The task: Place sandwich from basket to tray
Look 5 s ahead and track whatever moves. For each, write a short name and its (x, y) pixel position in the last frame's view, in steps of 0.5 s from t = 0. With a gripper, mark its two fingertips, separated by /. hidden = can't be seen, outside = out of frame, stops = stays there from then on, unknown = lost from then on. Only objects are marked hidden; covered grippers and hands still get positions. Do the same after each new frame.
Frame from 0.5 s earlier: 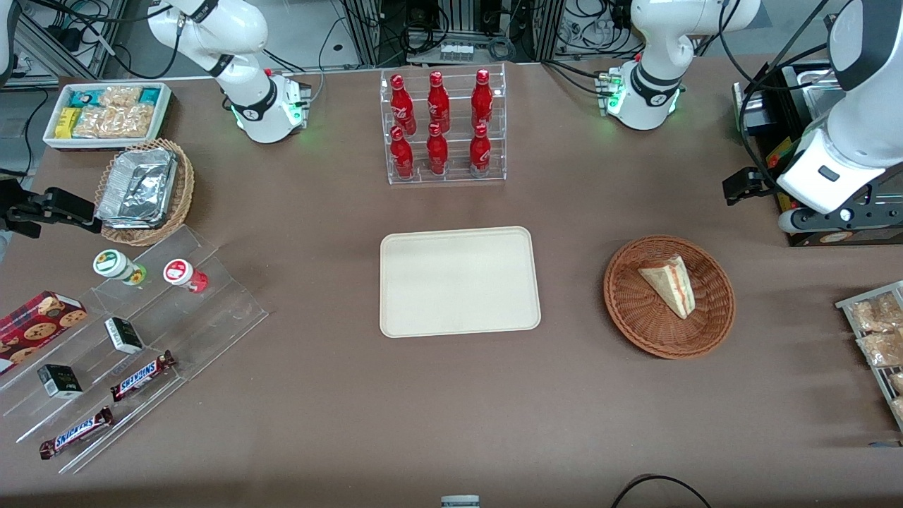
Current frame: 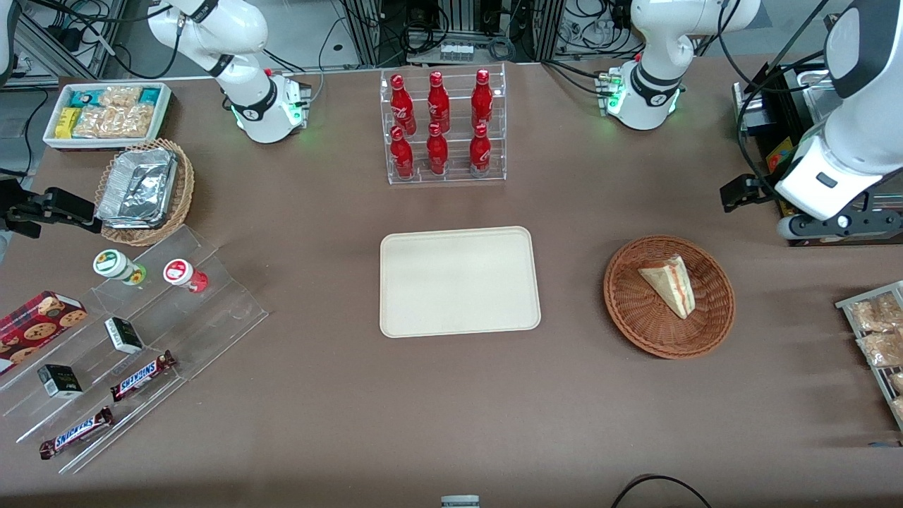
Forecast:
triangular sandwich: (670, 285) (670, 285) (670, 285) (670, 285) (670, 285) (670, 285) (669, 286) (668, 286) (629, 290) (552, 289) (494, 284)
gripper: (727, 208)/(784, 204) (701, 245)/(751, 242) (676, 275)/(721, 273) (673, 278)/(713, 268) (663, 288)/(693, 267) (660, 284)/(690, 263) (658, 277)/(682, 260) (666, 273)/(674, 267) (632, 271)/(638, 268) (550, 265)/(557, 264) (480, 258)/(487, 257)

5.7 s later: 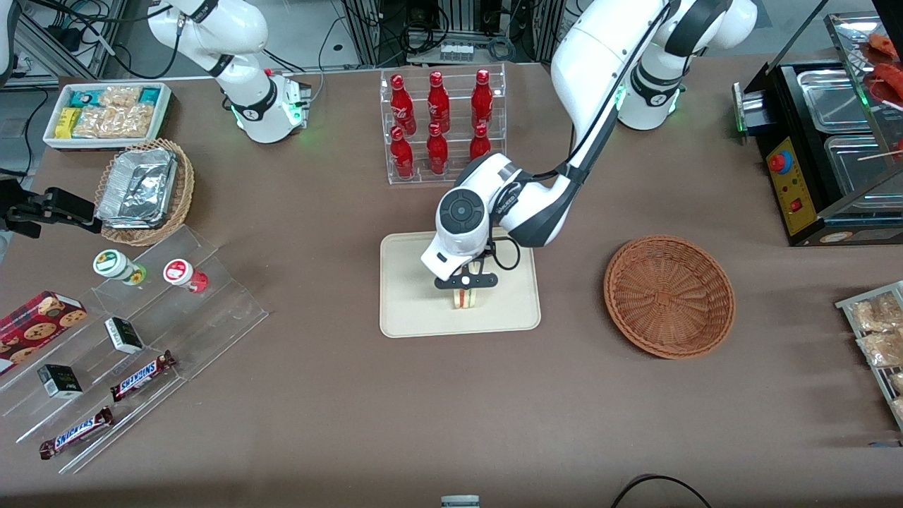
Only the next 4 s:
gripper: (462, 258)/(468, 258) (462, 261)/(468, 260) (456, 263)/(476, 260) (444, 264)/(483, 258) (471, 261)/(515, 257) (541, 271)/(587, 269) (629, 266)/(678, 268) (676, 244)/(727, 244) (727, 210)/(781, 211)

